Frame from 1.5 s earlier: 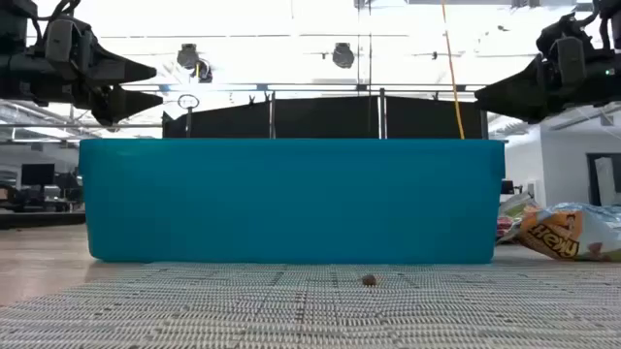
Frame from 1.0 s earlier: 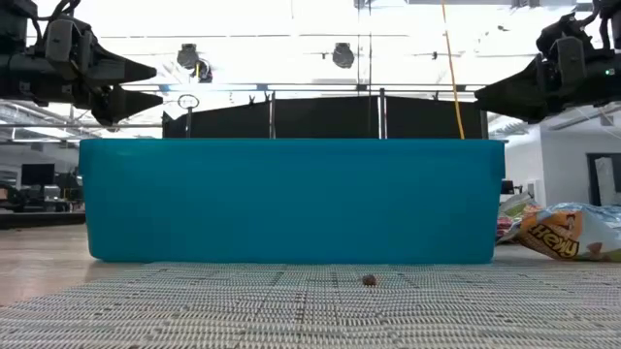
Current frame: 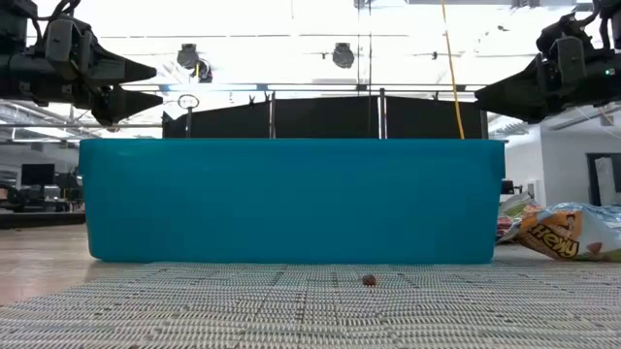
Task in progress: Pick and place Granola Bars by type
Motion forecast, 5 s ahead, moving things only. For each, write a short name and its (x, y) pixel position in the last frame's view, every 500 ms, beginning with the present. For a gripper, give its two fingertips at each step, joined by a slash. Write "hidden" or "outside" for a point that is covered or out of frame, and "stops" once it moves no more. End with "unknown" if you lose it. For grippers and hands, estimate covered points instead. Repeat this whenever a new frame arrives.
robot's right gripper: outside/(494, 16) outside outside outside outside outside (452, 12)/(476, 11) (465, 54)/(494, 50) (480, 87)/(510, 80) (503, 115)/(537, 108) (511, 136)/(547, 129)

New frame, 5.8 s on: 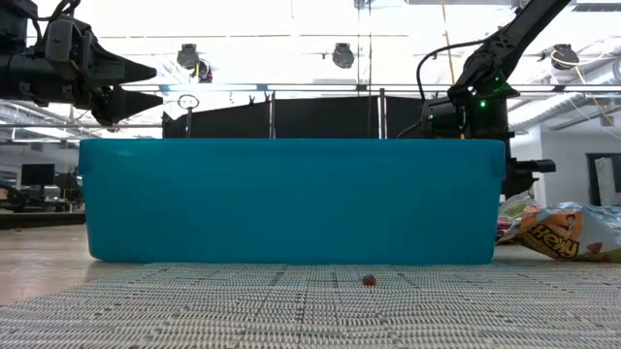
light blue wrapped granola bar: hidden hidden hidden hidden (457, 116) (453, 101) (435, 90) (400, 97) (374, 120) hidden hidden
robot's right gripper: (523, 148)/(551, 142) (529, 147)/(545, 143) (531, 142)/(534, 142) (508, 120)/(510, 120) (477, 65)/(478, 65) (474, 26)/(474, 26) (449, 21)/(450, 21) (411, 43)/(411, 43) (387, 69)/(387, 69) (377, 98)/(377, 98) (378, 128)/(378, 128)

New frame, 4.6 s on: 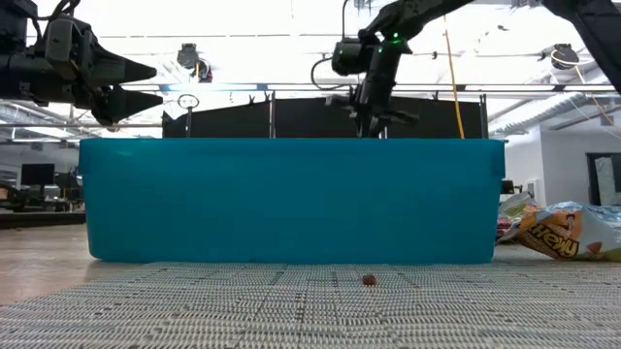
robot's right gripper: (377, 105)/(378, 105) (381, 134)/(381, 134) (387, 154)/(387, 154) (387, 159)/(391, 159) (381, 157)/(395, 158) (370, 128)/(386, 132) (370, 74)/(381, 82) (427, 23)/(428, 38) outside outside (574, 3)/(526, 26)

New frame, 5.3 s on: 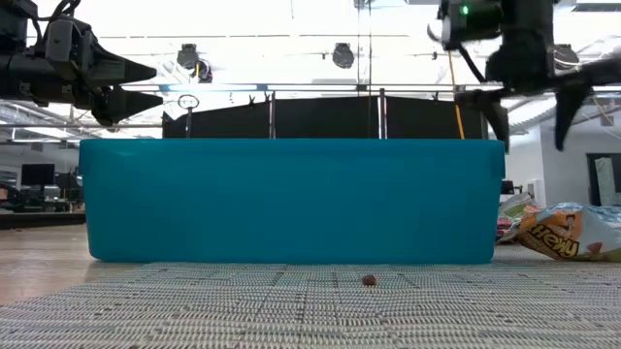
orange and blue wrapped granola bar: hidden hidden hidden hidden hidden hidden hidden (571, 190) (541, 167) (505, 134) (474, 111)
robot's right gripper: (599, 38)/(541, 59) outside/(602, 89) outside outside outside outside outside outside (592, 55)/(592, 55) (503, 17)/(503, 17) (472, 13)/(472, 13)

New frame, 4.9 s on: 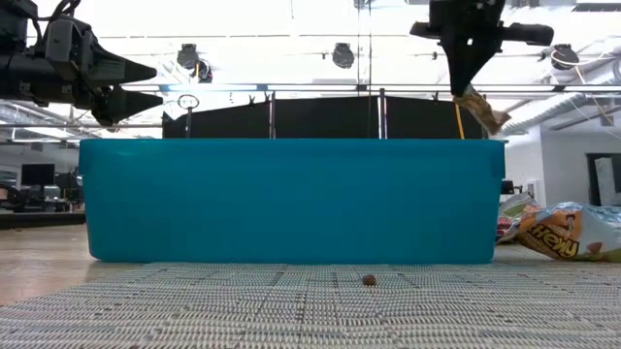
orange and blue wrapped granola bar: (481, 111) (444, 114) (408, 117) (371, 120) (352, 122) (347, 125) hidden hidden hidden hidden hidden
robot's right gripper: (472, 11)/(472, 11) (454, 23)/(454, 23) (385, 18)/(385, 18) (355, 37)/(355, 37) (344, 48)/(344, 48) (345, 58)/(345, 58) (345, 84)/(345, 84) (353, 108)/(353, 108) (356, 122)/(356, 122) (365, 136)/(365, 136) (372, 153)/(372, 153)

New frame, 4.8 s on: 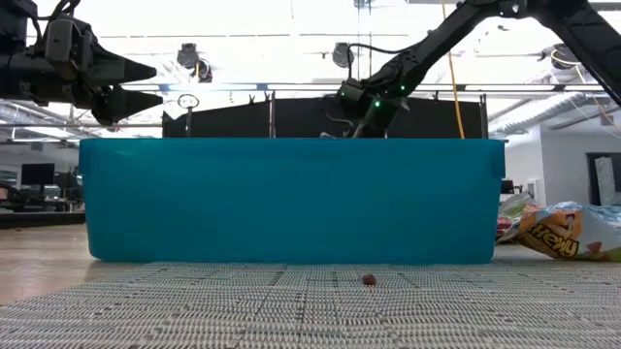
robot's right gripper: (362, 149)/(362, 149) (368, 150)/(368, 151) (362, 149)/(375, 152) (338, 121)/(354, 127) (327, 55)/(338, 63) outside/(355, 8) outside outside (517, 4)/(490, 26) (529, 49)/(499, 68) (543, 98)/(510, 111)

